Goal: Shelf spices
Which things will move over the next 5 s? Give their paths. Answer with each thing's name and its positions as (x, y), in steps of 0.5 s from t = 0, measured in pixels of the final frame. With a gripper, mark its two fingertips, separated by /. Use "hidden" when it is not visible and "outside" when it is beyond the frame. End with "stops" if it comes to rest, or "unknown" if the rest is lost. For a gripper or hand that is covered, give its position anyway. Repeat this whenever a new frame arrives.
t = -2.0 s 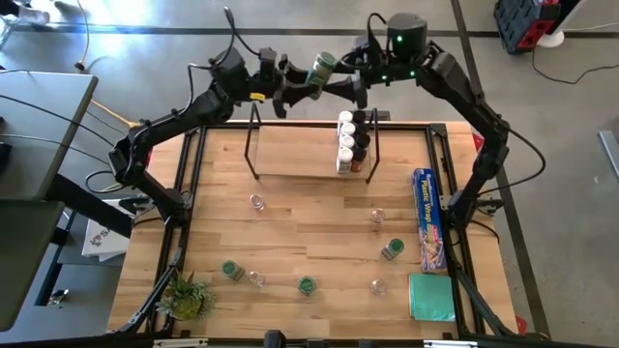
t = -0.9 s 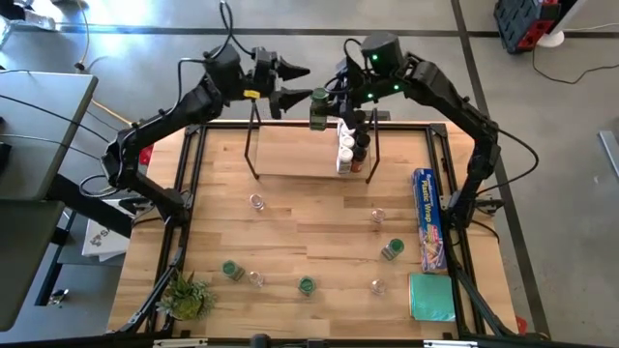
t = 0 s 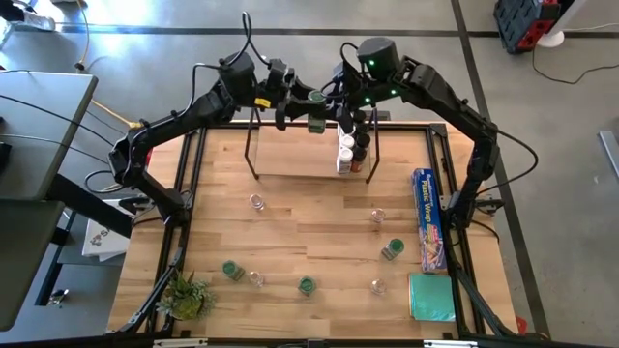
green-capped spice jar: (316, 112) (318, 108) (316, 110) (328, 119) (328, 125) (326, 128) (326, 128) (327, 128) (331, 128) stops
robot's left gripper: (324, 95)/(323, 105) (322, 92)/(321, 102) (321, 97)/(321, 108) (333, 108)/(334, 117) (333, 115)/(335, 126) (331, 106)/(332, 117) (312, 124)/(314, 129) (318, 128)/(318, 129) (323, 132)/(324, 132) (307, 127)/(307, 128) (289, 177)/(289, 177)
robot's right gripper: (315, 115)/(316, 105) (319, 112)/(324, 98) (355, 107)/(365, 93) (371, 99)/(383, 89) (376, 94)/(390, 85) (376, 94)/(390, 86) (377, 93)/(390, 84) (375, 95)/(389, 86) (375, 95)/(389, 86) (375, 96)/(388, 87) (362, 143)/(370, 127)

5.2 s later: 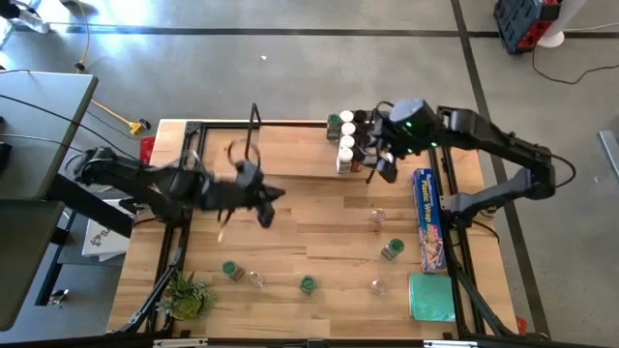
green-capped spice jar: (308, 285) (308, 285) (308, 285) hidden hidden hidden (279, 256) (278, 255) (278, 252) (286, 241) (295, 212)
robot's left gripper: (286, 191)/(286, 191) (313, 261)/(314, 263) (294, 295)/(299, 312) (301, 274)/(313, 288) (293, 255)/(304, 270) (283, 251)/(291, 264) (258, 251)/(273, 250) (261, 248)/(278, 239) (262, 246)/(276, 237) (277, 236)/(288, 231) (285, 195)/(297, 192)
robot's right gripper: (363, 164)/(367, 147) (391, 175)/(392, 157) (395, 175)/(396, 157) (398, 178)/(398, 160) (398, 179)/(399, 160) (399, 179)/(399, 160) (398, 178)/(398, 159) stops

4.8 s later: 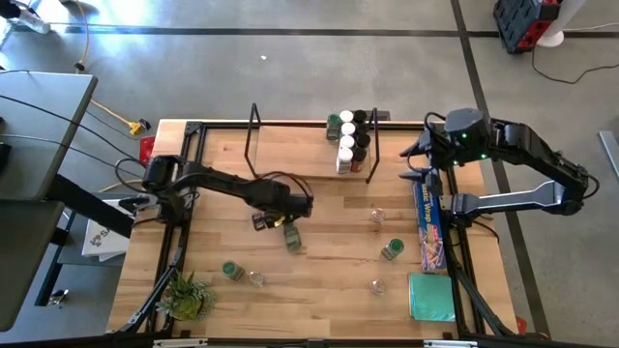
green-capped spice jar: (291, 235) (302, 173) (317, 145) (326, 144) (327, 143) (328, 142) (329, 141) stops
robot's left gripper: (282, 220)/(293, 216) (290, 148)/(302, 147) (311, 118)/(323, 121) (325, 122)/(337, 127) (310, 129)/(319, 138) (304, 151)/(305, 152) (323, 143)/(323, 143) (318, 145)/(318, 145) (326, 148)/(326, 148) (330, 152)/(330, 152) (329, 141)/(329, 141)
robot's right gripper: (400, 176)/(400, 157) (393, 165)/(396, 147) (388, 144)/(396, 130) stops

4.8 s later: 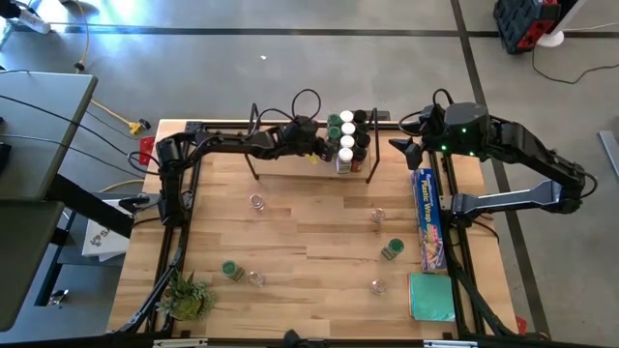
robot's left gripper: (329, 143)/(329, 143) (325, 149)/(325, 149) (258, 220)/(259, 221) (213, 263)/(228, 276) (221, 268)/(239, 283) (228, 261)/(240, 273) (227, 250)/(234, 261) (282, 172)/(288, 182) (310, 150)/(311, 161) (323, 139)/(321, 156) (313, 133)/(317, 151)
robot's right gripper: (389, 141)/(400, 128) (389, 141)/(399, 128) (376, 149)/(383, 132) (368, 157)/(372, 139) (369, 157)/(373, 139) (369, 157)/(373, 139) (369, 157)/(373, 138) (382, 144)/(388, 126) (388, 144)/(396, 130) stops

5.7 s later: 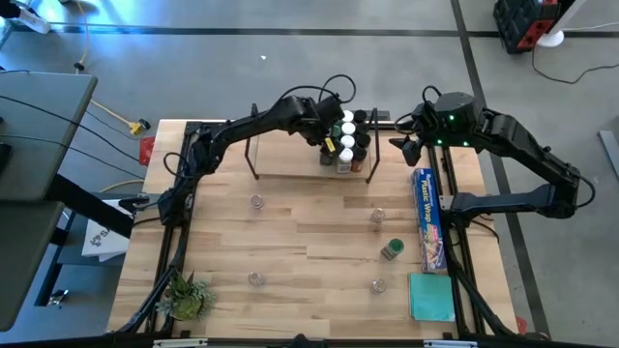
robot's left gripper: (319, 138)/(330, 147) (325, 142)/(329, 145) (328, 137)/(329, 138) (314, 141)/(317, 147) (321, 166)/(322, 166) (320, 149)/(320, 149) (319, 153)/(319, 153) (332, 159)/(332, 159) (327, 154)/(327, 154) (321, 154)/(321, 154) (324, 137)/(324, 137)
robot's right gripper: (389, 140)/(399, 127) (391, 143)/(401, 130) (391, 144)/(401, 130) (391, 144)/(401, 131) (395, 147)/(404, 134) stops

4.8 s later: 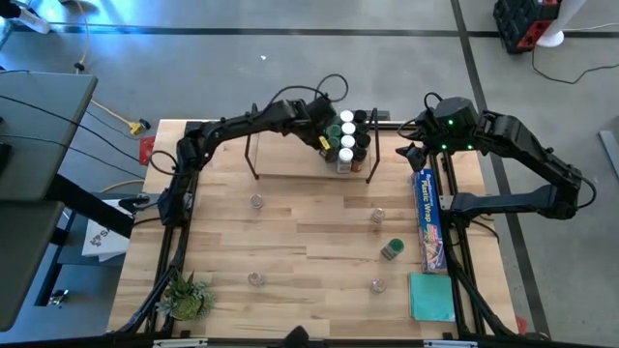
green-capped spice jar: (392, 249) (392, 249) (392, 249) (392, 249) (392, 249) hidden hidden hidden (306, 213) (312, 207) (316, 204)
robot's left gripper: (324, 143)/(324, 143) (318, 141)/(318, 141) (317, 157)/(317, 157) (305, 168)/(305, 168) (268, 172)/(268, 172) (258, 173)/(258, 173) (260, 171)/(260, 171) (266, 171)/(266, 171) (261, 175)/(261, 175) (258, 178)/(258, 178) (264, 184)/(263, 192)
robot's right gripper: (396, 151)/(406, 139) (396, 151)/(406, 139) (406, 196)/(401, 180) (406, 224)/(410, 209) (396, 250)/(408, 236) (390, 258)/(403, 247) (386, 255)/(394, 248) (340, 224)/(344, 214) (313, 224)/(313, 213) (315, 224)/(316, 211) (334, 208)/(337, 194)

